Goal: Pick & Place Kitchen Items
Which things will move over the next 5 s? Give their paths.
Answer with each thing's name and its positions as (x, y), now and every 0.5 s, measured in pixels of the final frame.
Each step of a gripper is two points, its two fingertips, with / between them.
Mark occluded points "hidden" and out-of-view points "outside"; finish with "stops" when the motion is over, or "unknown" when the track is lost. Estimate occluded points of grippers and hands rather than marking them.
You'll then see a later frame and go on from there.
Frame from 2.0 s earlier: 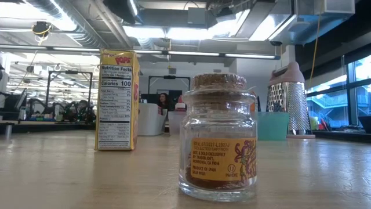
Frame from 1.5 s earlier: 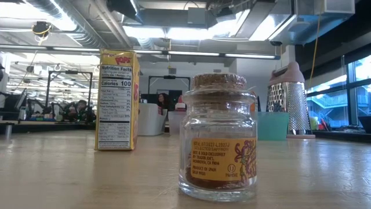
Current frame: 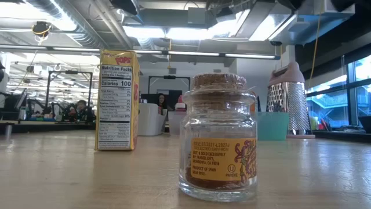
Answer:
robot's left gripper: (136, 14)/(135, 10) (129, 19)/(126, 15) (130, 18)/(128, 14) (129, 18)/(128, 14) (130, 18)/(128, 14) (130, 18)/(128, 14) (129, 18)/(128, 14) (130, 16)/(128, 11) stops

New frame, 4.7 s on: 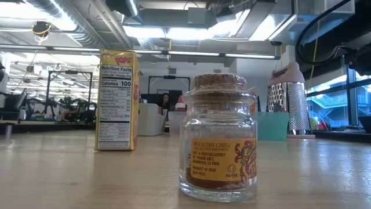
pink and white packet: hidden (292, 34) (239, 19) (202, 40) (198, 74) hidden hidden hidden hidden hidden hidden
robot's left gripper: (130, 16)/(128, 11) (129, 16)/(127, 11) (118, 21)/(116, 15) stops
robot's right gripper: outside (322, 47)/(332, 57) outside/(234, 3) (203, 39)/(207, 44) (199, 71)/(204, 73) (209, 76)/(212, 78) (208, 83)/(212, 84) (209, 90)/(212, 90) (208, 90)/(211, 91) (208, 91)/(212, 91) (209, 98)/(212, 98)

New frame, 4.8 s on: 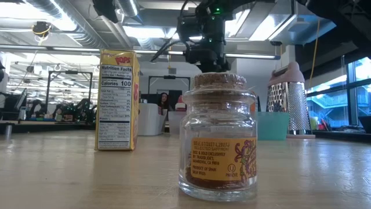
orange package: (243, 111) (245, 111) (246, 111) (250, 111) stops
robot's right gripper: (209, 93)/(213, 93) (210, 97)/(213, 97) (210, 97)/(213, 97) (213, 106)/(217, 106) (213, 109)/(216, 108) (210, 109)/(215, 109) (210, 109)/(216, 109) (202, 88)/(206, 89) (195, 78)/(195, 78) (192, 86)/(191, 86) (194, 99)/(192, 98)

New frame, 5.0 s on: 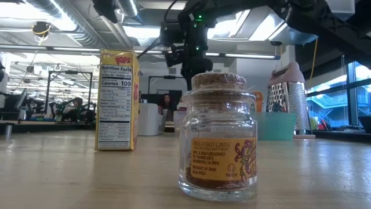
robot's right gripper: (194, 99)/(192, 98) (195, 100)/(193, 100) (194, 100)/(192, 100) (194, 106)/(192, 105) (194, 106)/(192, 105) (195, 107)/(192, 107) (198, 117)/(195, 116) (199, 117)/(193, 116) (198, 116)/(191, 116) (198, 118)/(191, 118) (199, 121)/(193, 121)

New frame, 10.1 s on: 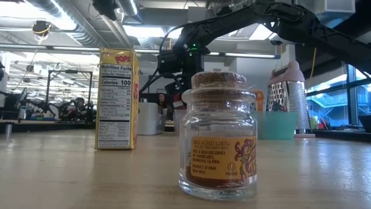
translucent plastic container: (197, 122) (197, 123) (196, 123) (195, 123) (197, 123) (195, 123) (192, 123) (191, 123) (188, 123) (185, 123) (181, 123)
robot's right gripper: (201, 129)/(195, 128) (199, 131)/(194, 129) (197, 130)/(195, 130) (197, 130)/(196, 130) (197, 129)/(196, 129) (196, 124)/(195, 124) (193, 119)/(193, 119) (194, 118)/(194, 117) (190, 106)/(190, 106) (180, 105)/(180, 105) (168, 101)/(169, 101)

